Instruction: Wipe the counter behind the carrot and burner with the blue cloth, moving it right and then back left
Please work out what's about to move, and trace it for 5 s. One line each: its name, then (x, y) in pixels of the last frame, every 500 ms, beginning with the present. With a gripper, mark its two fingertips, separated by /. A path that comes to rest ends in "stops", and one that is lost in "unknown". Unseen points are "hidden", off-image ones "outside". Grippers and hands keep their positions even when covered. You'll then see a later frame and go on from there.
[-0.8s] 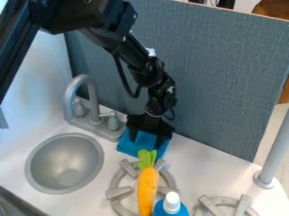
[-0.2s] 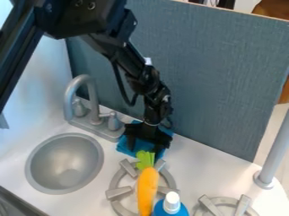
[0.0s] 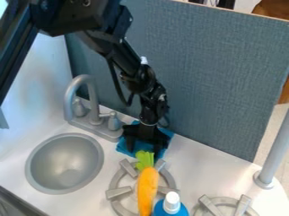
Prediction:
blue cloth: (145, 141) (146, 140) (146, 140) (146, 140) (146, 140) (159, 144) (168, 147) (176, 147) (184, 152) (187, 155) (191, 159)
black robot gripper: (130, 152)/(155, 157) (132, 147)/(156, 151) (135, 139)/(159, 143) (139, 133)/(163, 136) (137, 140)/(161, 144) (152, 143)/(175, 148) (170, 146)/(192, 150) (179, 149)/(203, 153) (188, 153)/(211, 158) (191, 160)/(215, 165) (195, 166)/(219, 172)

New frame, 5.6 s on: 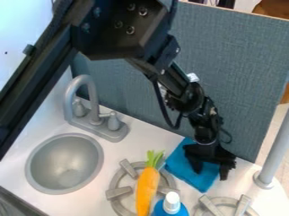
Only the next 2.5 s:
blue cloth: (195, 164) (183, 158) (163, 148) (142, 141) stops
black robot gripper: (198, 173)/(223, 180) (187, 166)/(211, 172) (167, 156)/(190, 159) (147, 146)/(170, 149) (144, 148)/(168, 151) (150, 139)/(174, 138)

